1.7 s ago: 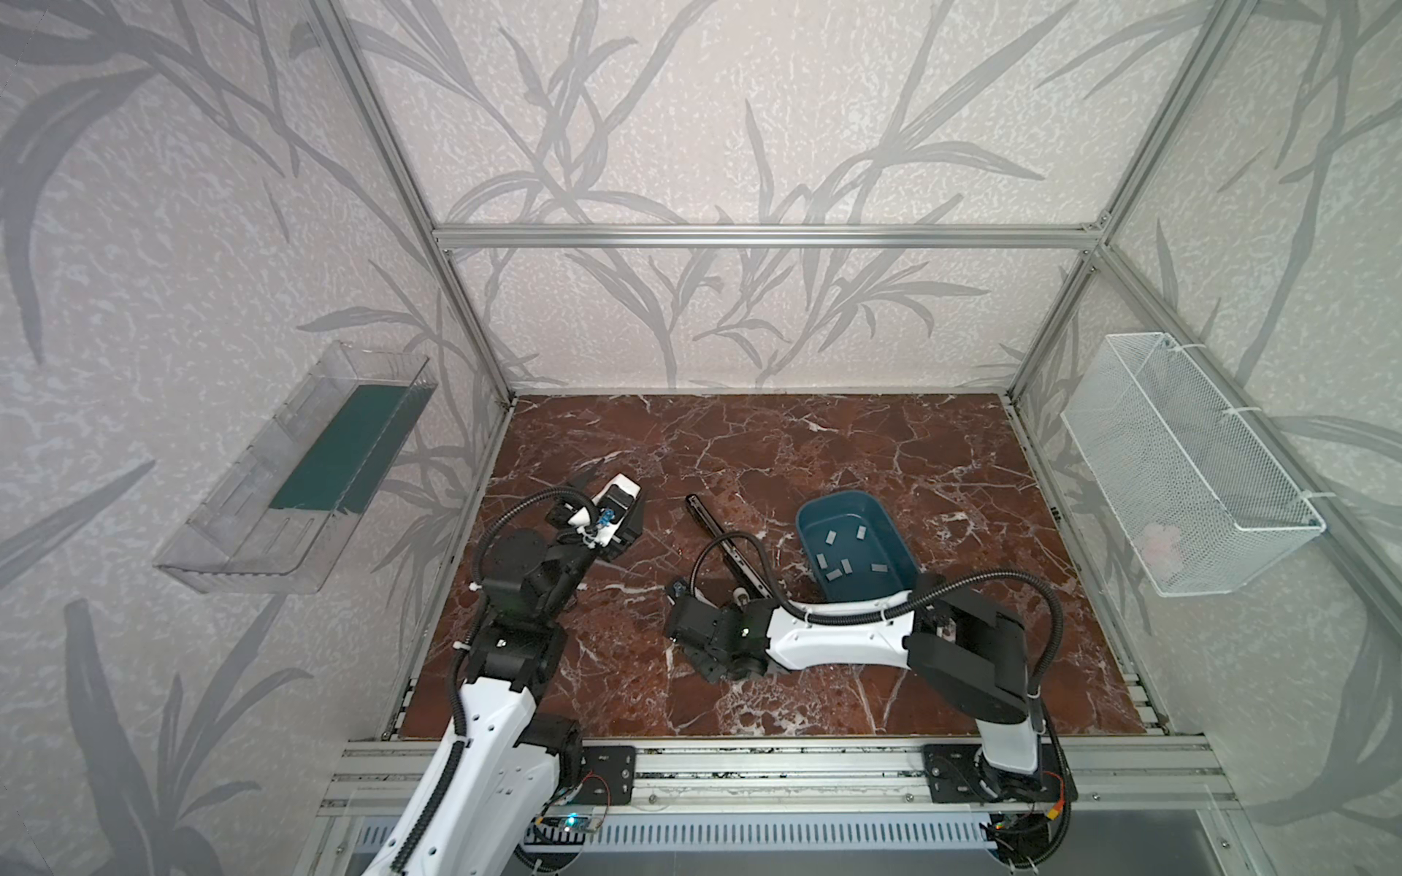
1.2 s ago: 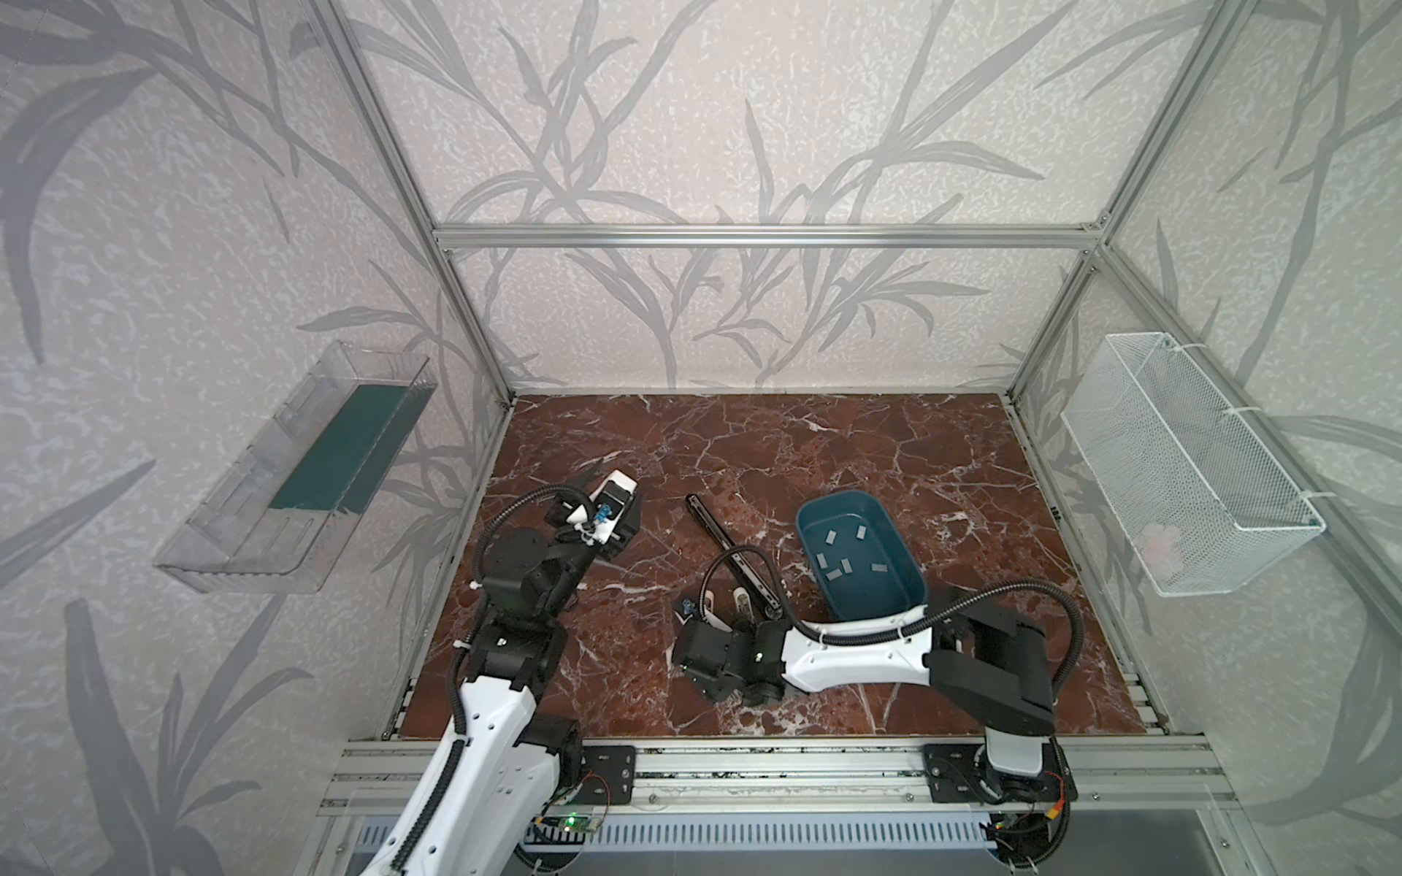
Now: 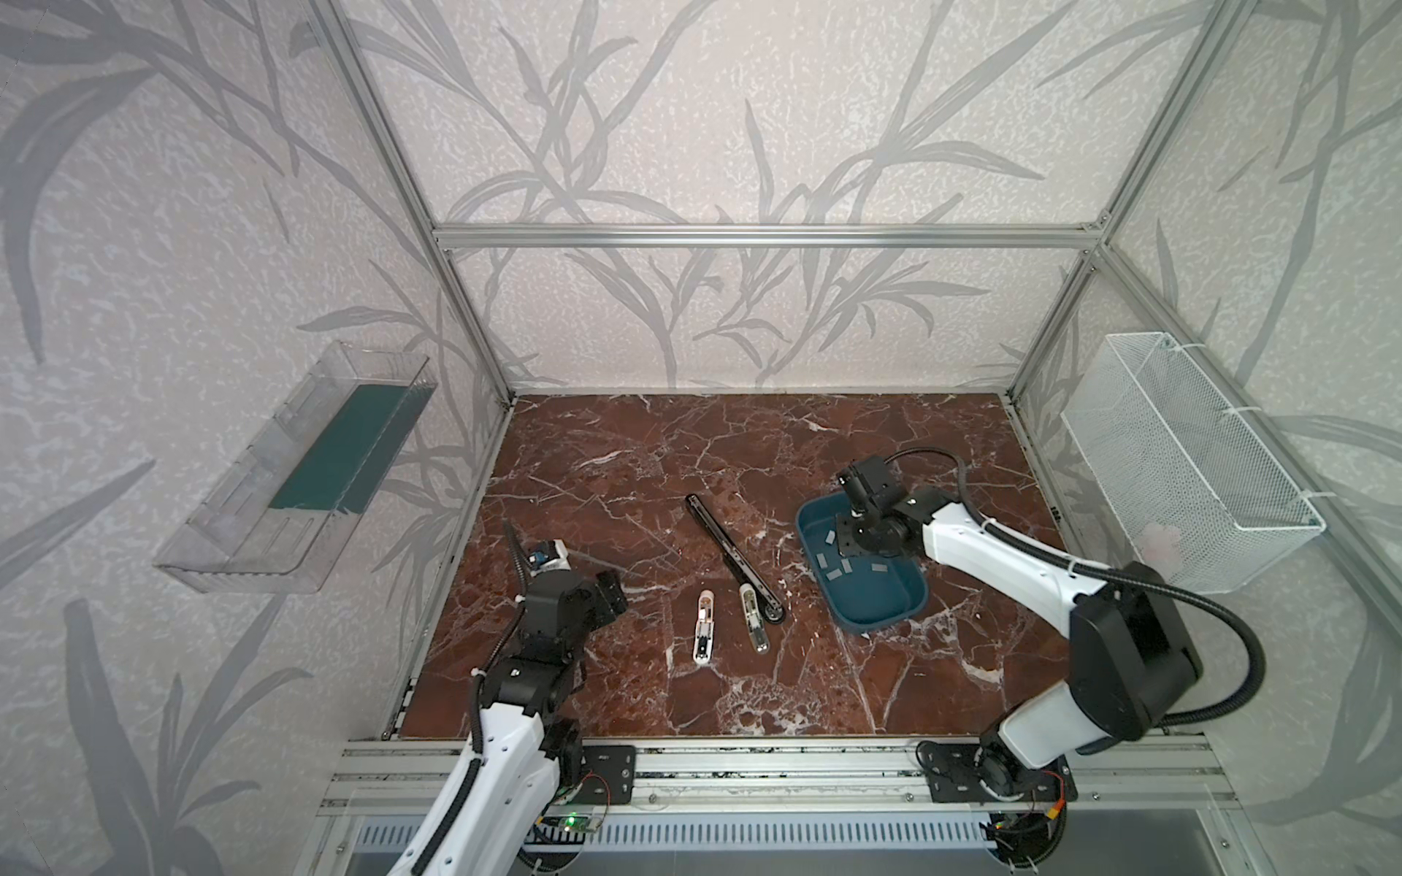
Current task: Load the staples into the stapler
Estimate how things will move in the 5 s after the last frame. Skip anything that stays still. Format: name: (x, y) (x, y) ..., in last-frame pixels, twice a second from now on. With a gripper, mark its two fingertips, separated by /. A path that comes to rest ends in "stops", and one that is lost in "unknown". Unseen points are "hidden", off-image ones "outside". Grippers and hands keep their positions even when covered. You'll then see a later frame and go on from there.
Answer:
left gripper: (574, 574)/(611, 574) (569, 572)/(607, 568) (569, 572)/(607, 569) (569, 571)/(606, 567) (569, 569)/(605, 565) (569, 569)/(605, 565) (568, 571)/(605, 563) (554, 587)/(590, 574) (603, 603)/(636, 608) (641, 616)/(670, 627) (663, 628)/(689, 639)
right gripper: (839, 547)/(850, 534) (840, 535)/(859, 532) (850, 533)/(868, 531) (853, 534)/(868, 532) (855, 534)/(867, 532) (856, 531)/(865, 530) (855, 530)/(862, 530) (845, 541)/(851, 538) (807, 605)/(809, 597) (790, 630)/(790, 621) (787, 630)/(787, 621)

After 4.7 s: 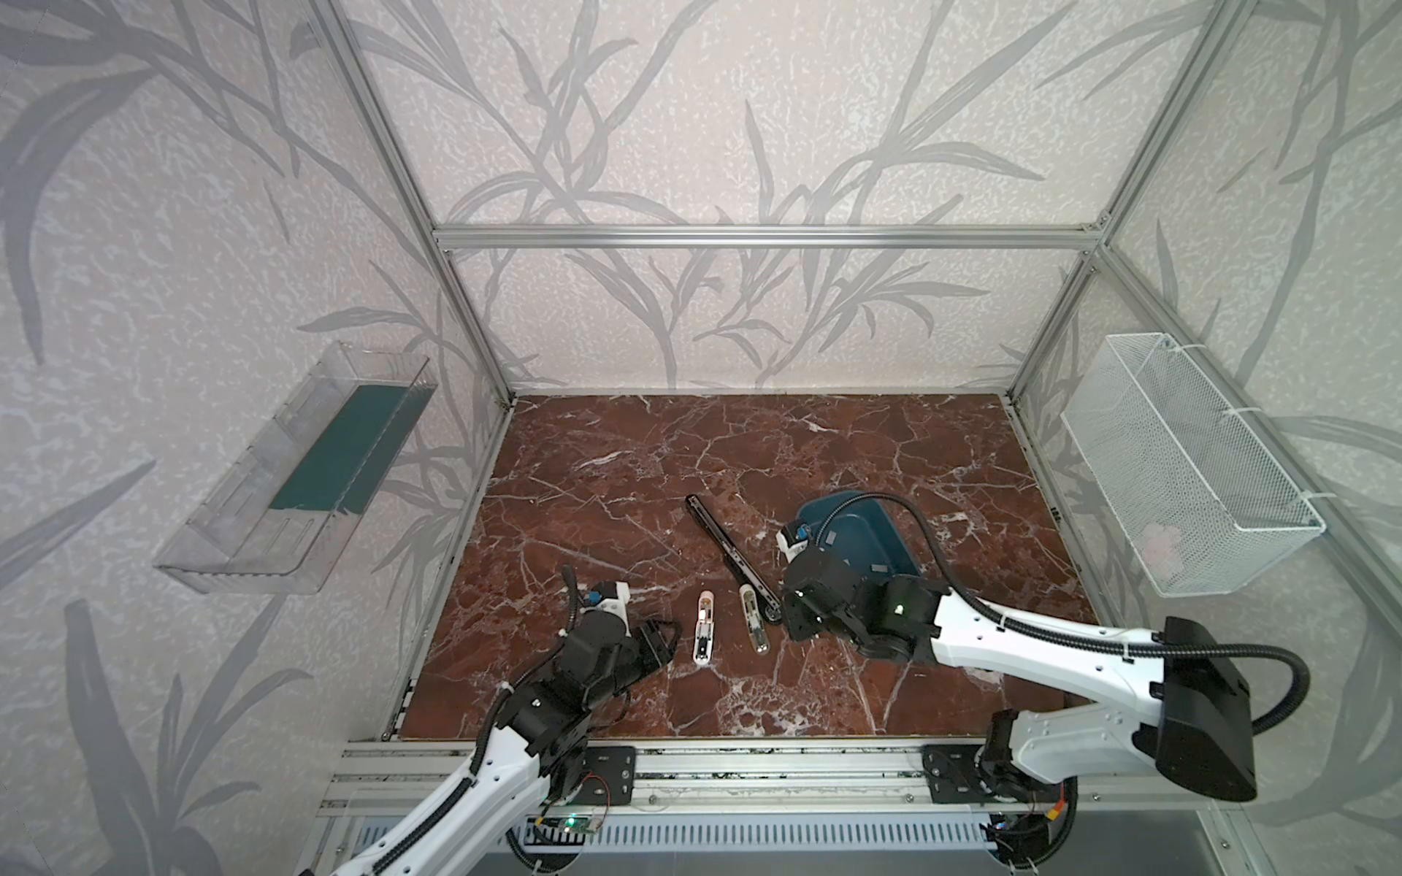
left gripper: (651, 620)/(677, 631) (669, 632)/(696, 643) (679, 637)/(705, 648) (687, 634)/(713, 650) (655, 623)/(682, 626) (592, 615)/(620, 604) stops
right gripper: (789, 631)/(789, 622) (786, 629)/(786, 620) (784, 629)/(784, 620) (780, 632)/(780, 623) (763, 641)/(763, 632) (721, 653)/(721, 644) (710, 653)/(712, 644) stops

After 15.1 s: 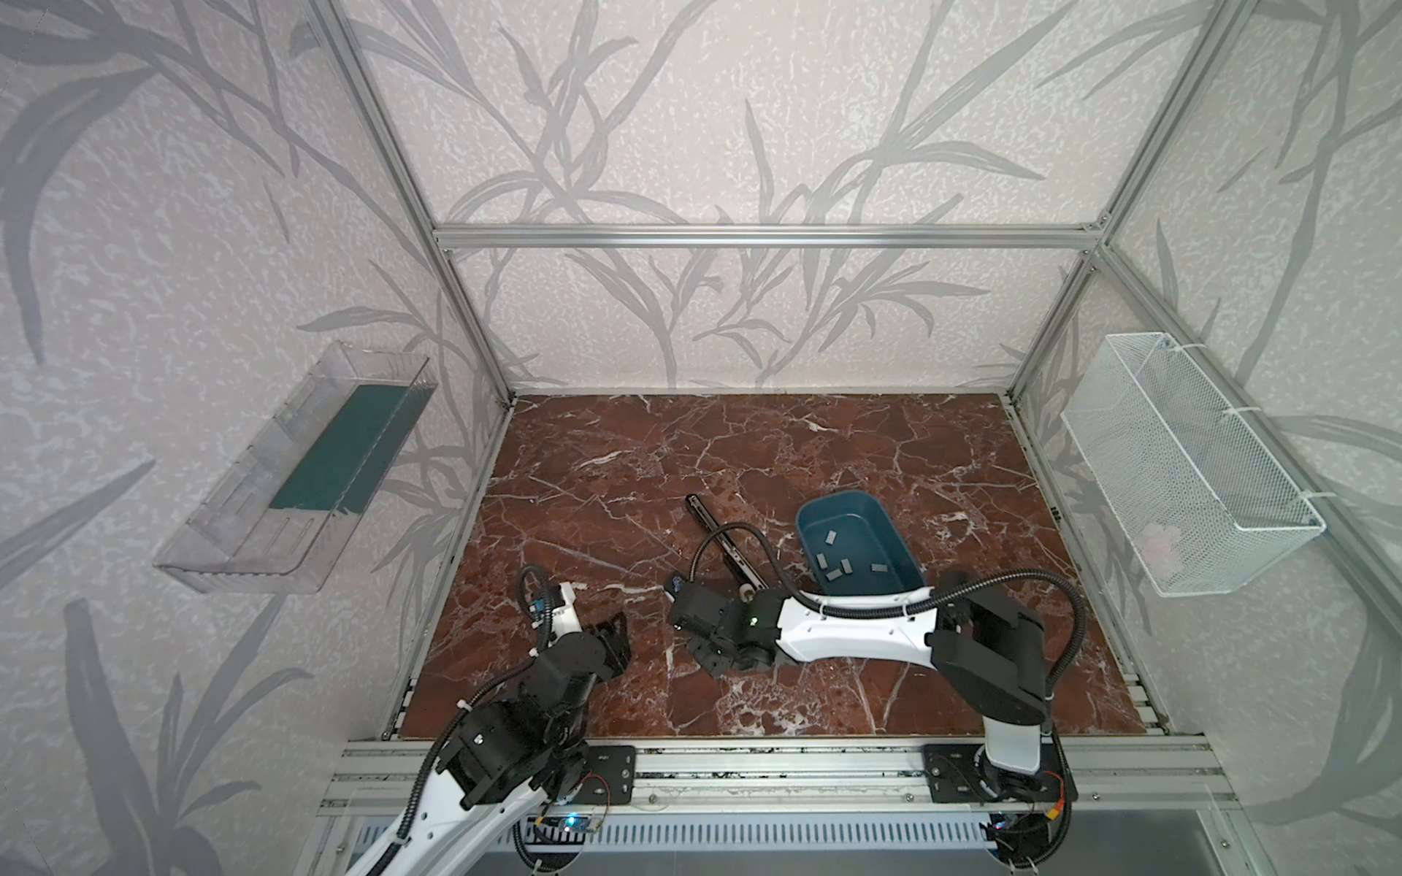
left gripper: (594, 620)/(624, 613) (594, 620)/(624, 613) (594, 620)/(624, 613) (594, 620)/(624, 613) (594, 620)/(624, 613) (594, 620)/(624, 613) (594, 620)/(624, 613) (594, 620)/(624, 613) (587, 607)/(619, 601) (576, 585)/(610, 581) (568, 568)/(603, 566)
right gripper: (705, 648)/(708, 639) (705, 646)/(708, 637) (705, 646)/(708, 637) (705, 646)/(708, 637) (706, 649)/(708, 640) (707, 650)/(709, 641) (710, 653)/(712, 643) (714, 658)/(717, 646) (744, 630)/(750, 618) (789, 582)/(798, 570) (825, 543)/(837, 533)

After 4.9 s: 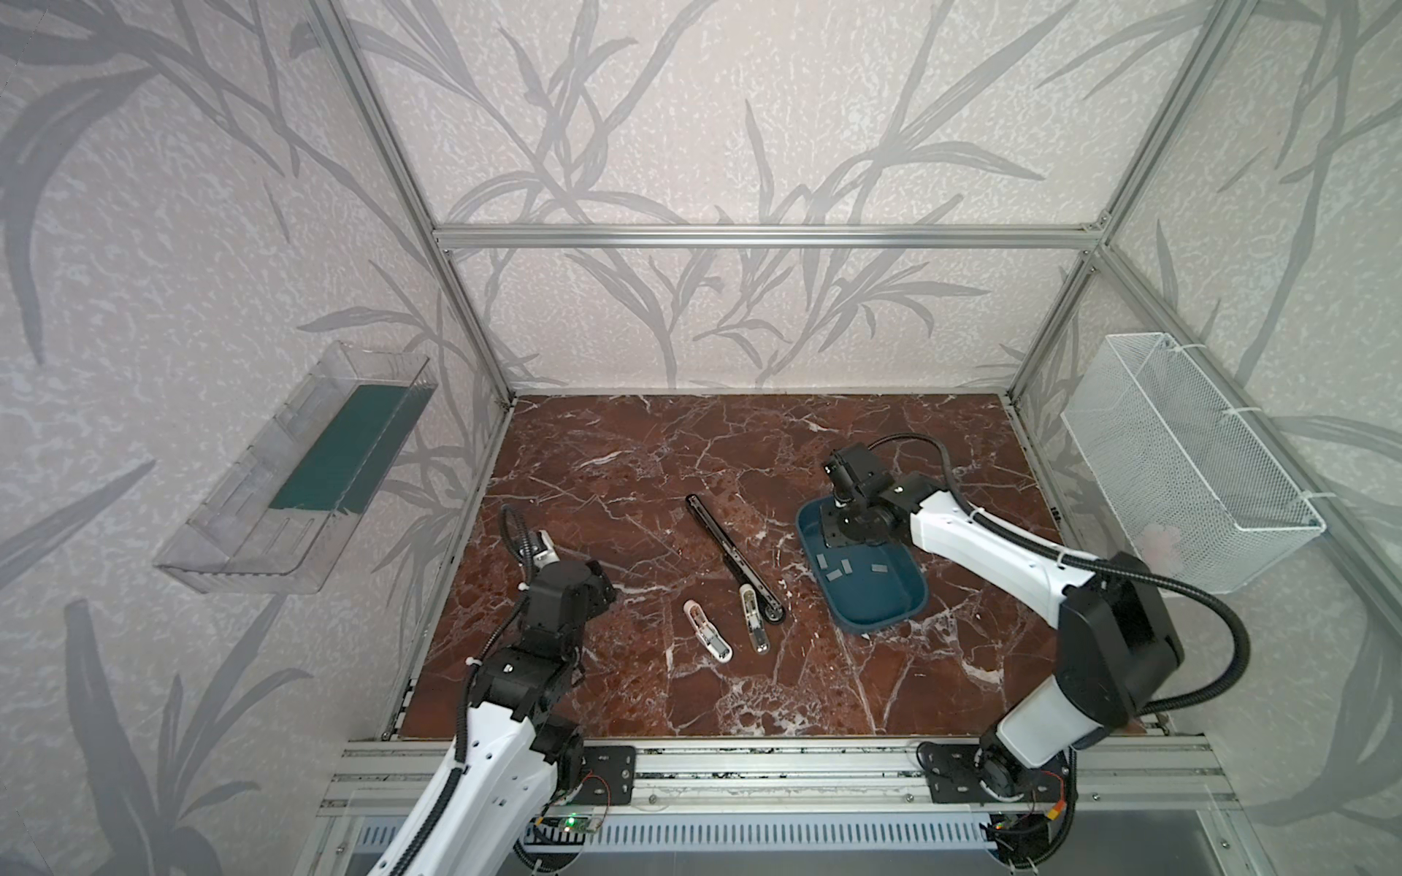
left gripper: (567, 567)/(602, 565) (570, 569)/(607, 568) (572, 569)/(610, 569) (574, 567)/(611, 567) (574, 567)/(611, 567) (574, 567)/(611, 567) (572, 569)/(610, 569) (583, 573)/(616, 569) (600, 578)/(627, 569) (589, 585)/(620, 569) (589, 585)/(620, 571)
right gripper: (826, 543)/(837, 532) (820, 545)/(835, 538) (819, 543)/(835, 539) (823, 539)/(837, 537) (825, 539)/(835, 537) (826, 537)/(833, 535) (826, 541)/(833, 539) (832, 556)/(838, 552) (835, 585)/(837, 576) (791, 653)/(791, 644) (771, 649)/(773, 640)

